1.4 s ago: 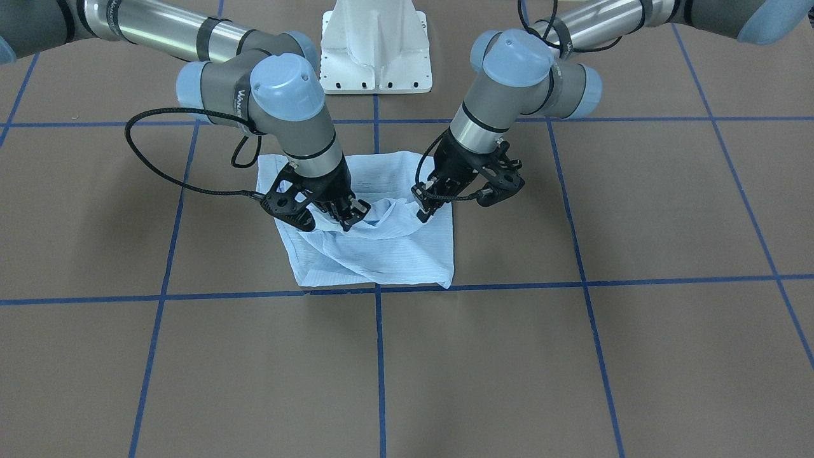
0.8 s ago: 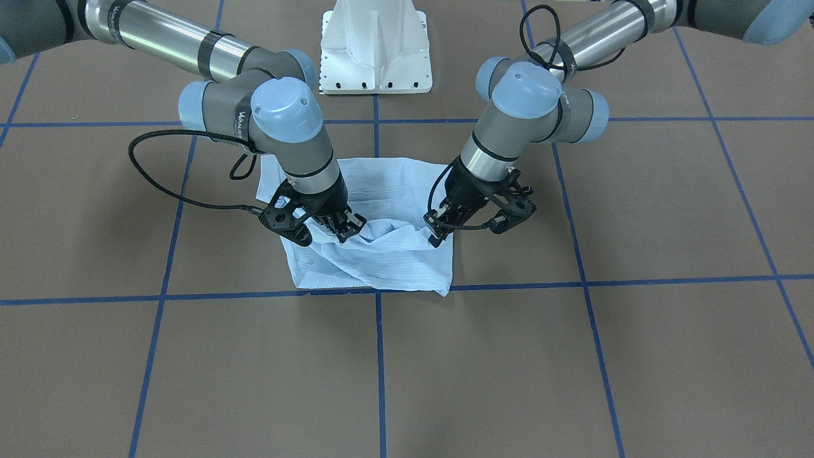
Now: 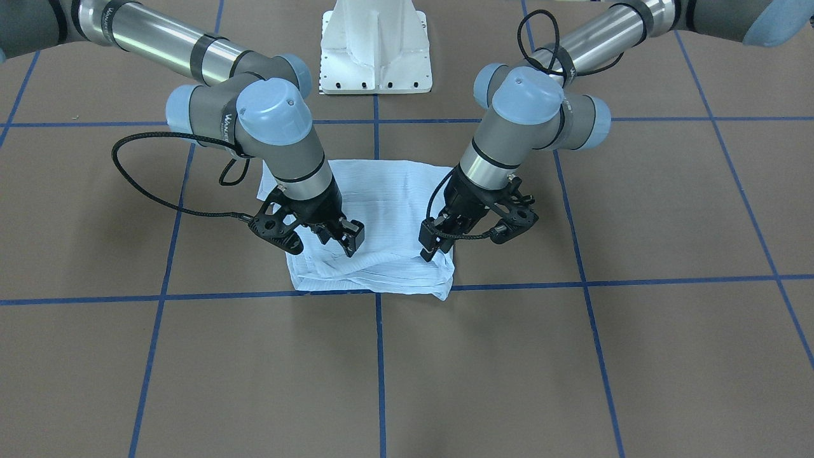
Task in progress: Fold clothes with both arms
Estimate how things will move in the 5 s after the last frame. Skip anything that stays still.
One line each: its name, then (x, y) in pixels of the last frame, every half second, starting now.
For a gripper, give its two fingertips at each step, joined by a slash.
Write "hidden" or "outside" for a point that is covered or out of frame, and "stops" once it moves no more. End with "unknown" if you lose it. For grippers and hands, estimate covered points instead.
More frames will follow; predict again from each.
robot's left gripper: (438, 253)/(428, 258) (508, 260)/(476, 277) (618, 270)/(580, 278) (788, 267)/(737, 267) outside outside outside outside outside stops
robot's right gripper: (350, 253)/(329, 243) (358, 254)/(318, 238) (288, 283)/(236, 277) (96, 310)/(28, 316) outside outside outside outside outside stops

